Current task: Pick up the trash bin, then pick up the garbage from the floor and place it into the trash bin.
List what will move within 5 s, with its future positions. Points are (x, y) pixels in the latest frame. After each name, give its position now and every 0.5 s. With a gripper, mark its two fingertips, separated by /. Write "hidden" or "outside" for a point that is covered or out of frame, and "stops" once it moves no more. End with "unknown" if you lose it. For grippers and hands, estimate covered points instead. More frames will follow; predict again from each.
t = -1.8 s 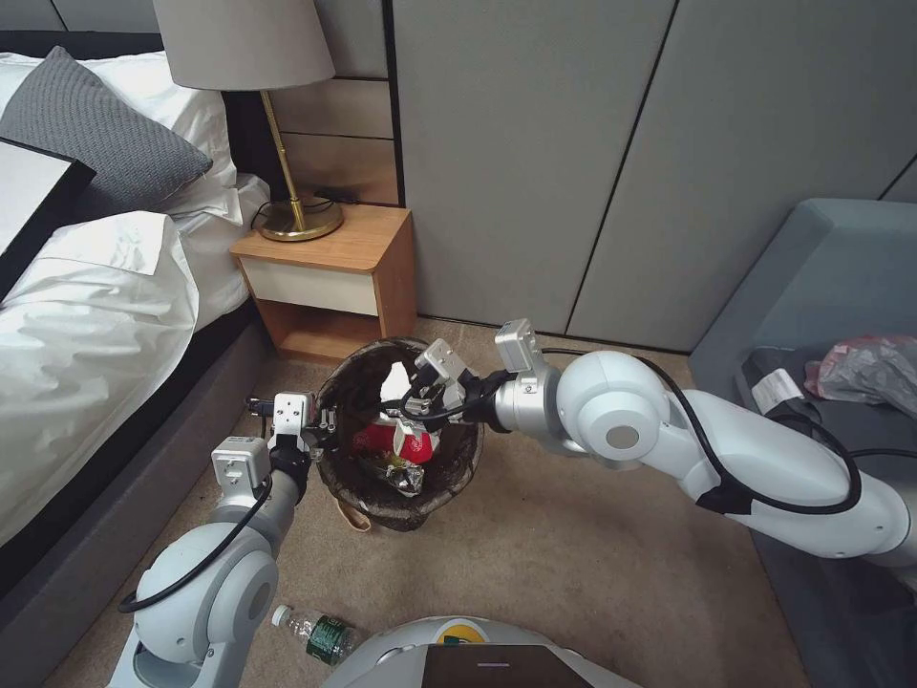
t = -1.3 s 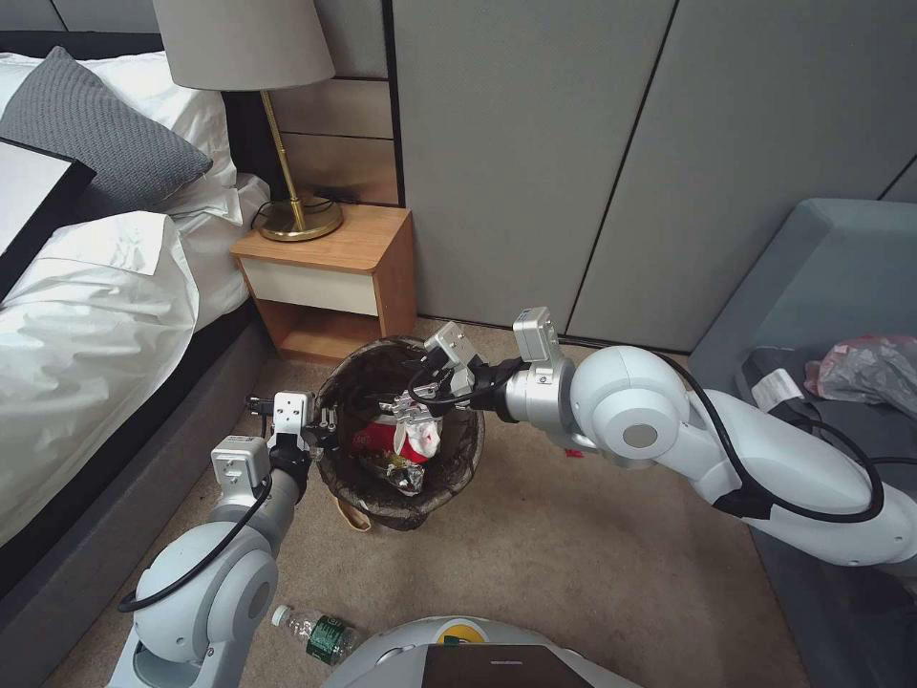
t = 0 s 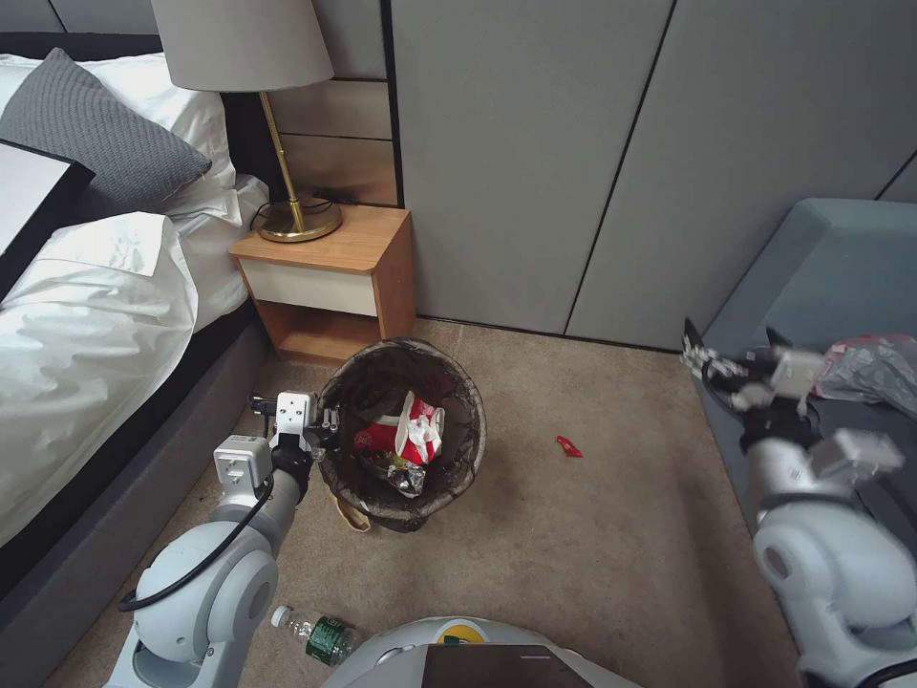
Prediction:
small red wrapper: (569, 447) (569, 447) (566, 446) (542, 439) (518, 431) (510, 442) (512, 465) (514, 483) stops
brown paper bag: (348, 493) (348, 493) (345, 495) (326, 506) (307, 518) (293, 547) (281, 587) (272, 619) stops
robot's right gripper: (747, 252)/(671, 248) (745, 394)/(665, 381) (725, 386)/(649, 376) (719, 387)/(644, 378) (719, 386)/(644, 377) (714, 387)/(639, 378) (706, 388)/(633, 380) (699, 379)/(626, 375) (620, 355)/(569, 364) (558, 401)/(518, 410) (546, 445)/(507, 453)

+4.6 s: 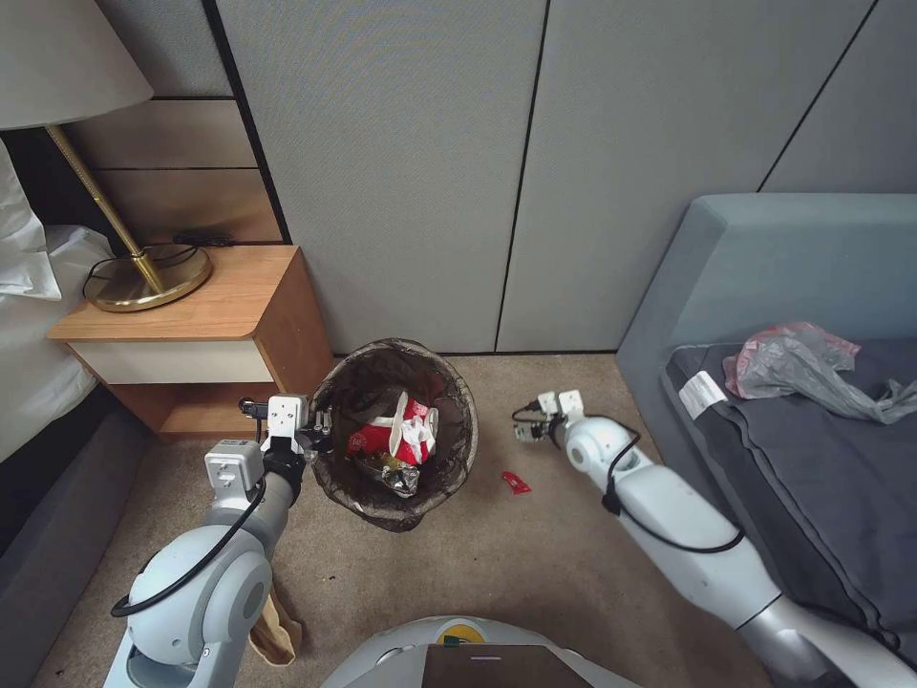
small red wrapper: (514, 483) (514, 483) (514, 483) (514, 483) (514, 483) (514, 481) (527, 451) (543, 413) (539, 365) (488, 342) (430, 380)
robot's right gripper: (554, 414)/(515, 424) (545, 452)/(506, 461) (540, 472)/(501, 481) (531, 479)/(493, 488) (534, 486)/(500, 492) (524, 489)/(504, 493) (516, 486)/(516, 486) (523, 442)/(523, 442) (553, 356)/(552, 356) (487, 334)/(487, 334) (412, 387)/(412, 387)

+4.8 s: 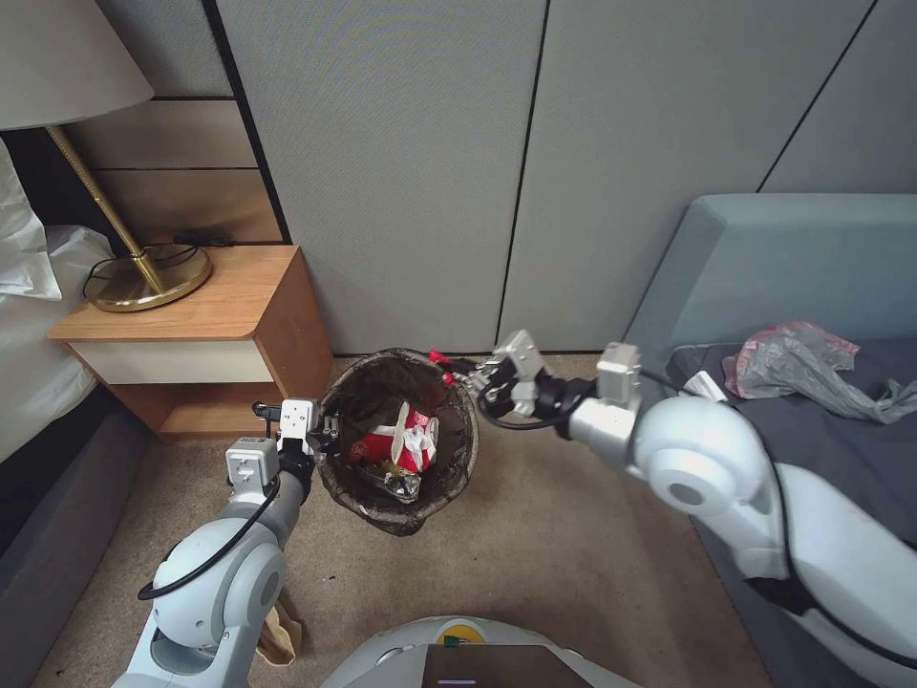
small red wrapper: (441, 367) (413, 400) (392, 427) (395, 436) stops
brown paper bag: (272, 619) (272, 619) (272, 619) (272, 619) (272, 619) (272, 619) (272, 619) (272, 619) (276, 614) (287, 600) (307, 580)
robot's right gripper: (441, 365)/(441, 366) (394, 410)/(394, 410) (398, 412)/(387, 422) (414, 390)/(379, 420) (486, 313)/(434, 339) (680, 275)/(608, 280) (760, 417)/(676, 405) (733, 424)/(655, 416) (726, 427)/(650, 418) (722, 419)/(647, 411) (718, 416)/(644, 408)

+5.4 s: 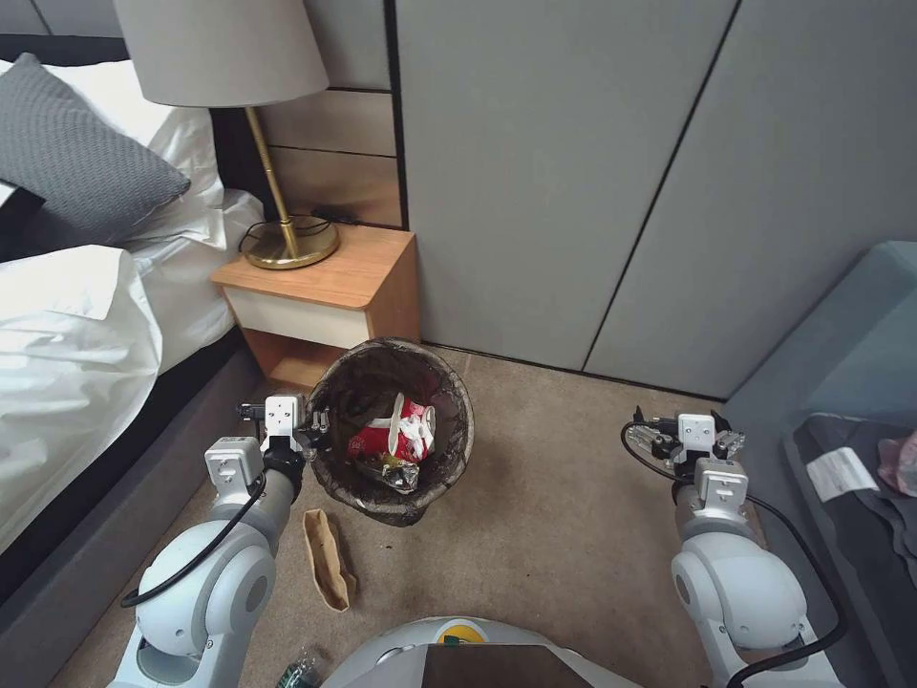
brown paper bag: (328, 560) (357, 545) (387, 532) (415, 525) (437, 522) (472, 524) (507, 526) (518, 530) (528, 534) stops
robot's right gripper: (717, 412)/(644, 406) (712, 414)/(639, 407) (710, 414)/(637, 408) (708, 413)/(637, 407) (708, 412)/(637, 406) (706, 412)/(635, 405) (705, 411)/(635, 404) (704, 411)/(634, 404) (702, 399)/(631, 394) (599, 415)/(548, 410) (546, 471)/(500, 465)

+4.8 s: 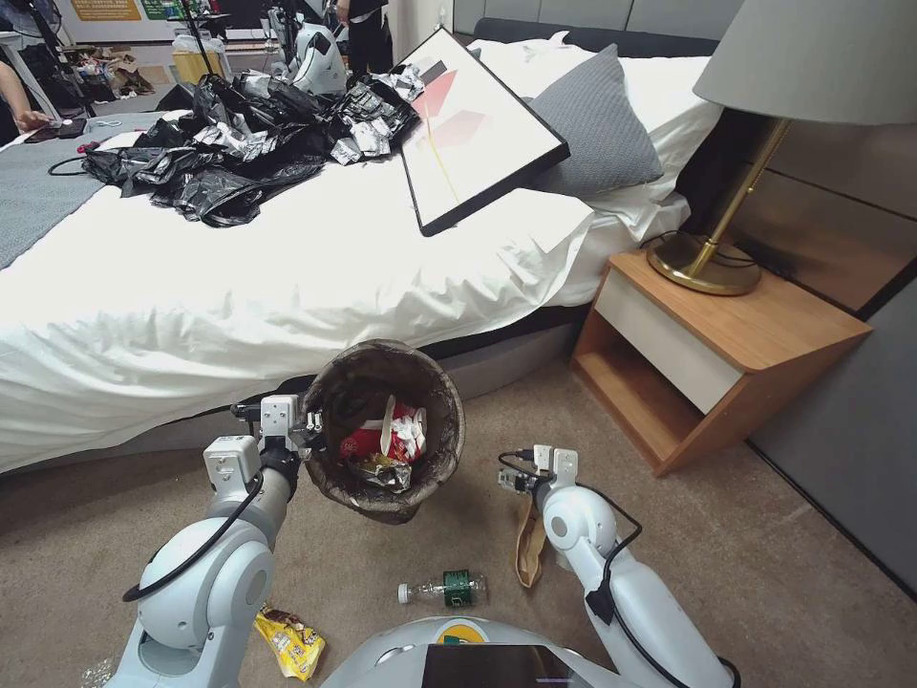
brown paper bag: (534, 536) (534, 536) (534, 536) (534, 536) (534, 536) (534, 536) (534, 536) (534, 536) (537, 538) (540, 537) (546, 521)
robot's right gripper: (550, 456)/(505, 451) (568, 501)/(520, 492) (555, 525)/(518, 518) (545, 519)/(535, 517) (546, 502)/(545, 502) (551, 510)/(540, 507) (569, 518)/(531, 508) (568, 526)/(521, 514) (566, 530)/(520, 518) (559, 527)/(530, 521) (542, 521)/(539, 521)

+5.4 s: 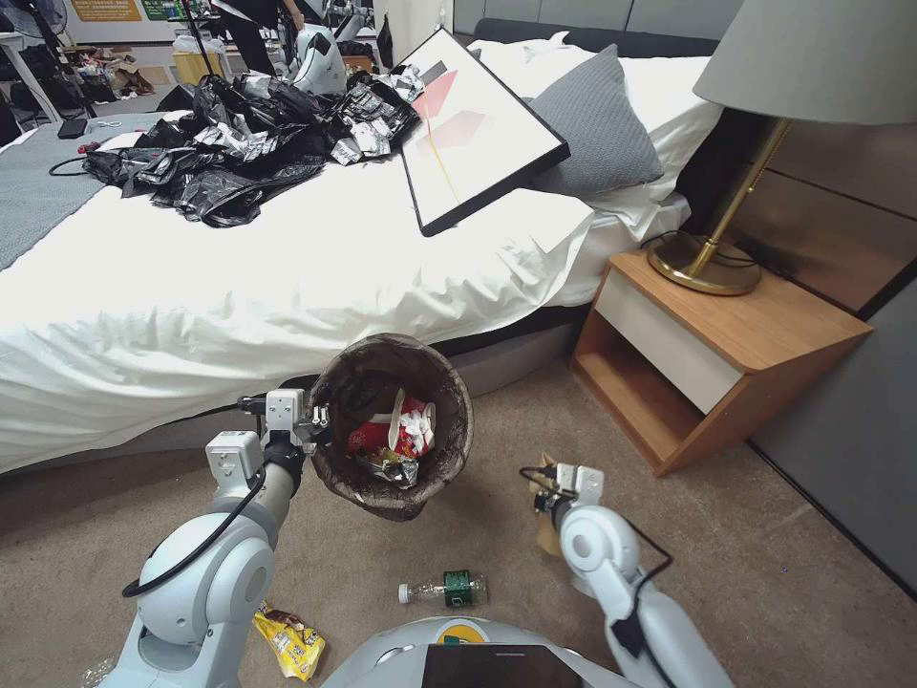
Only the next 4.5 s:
brown paper bag: (552, 509) (556, 374) (475, 342) (400, 376) (389, 392) (391, 402) (393, 411) (393, 414) stops
robot's right gripper: (546, 494)/(545, 494) (566, 372)/(566, 372) (511, 317)/(510, 317) (388, 365)/(388, 365) (378, 386)/(369, 393) (405, 380)/(369, 403) (463, 296)/(411, 320) (745, 278)/(665, 279) (734, 380)/(656, 368) (707, 372)/(631, 364)

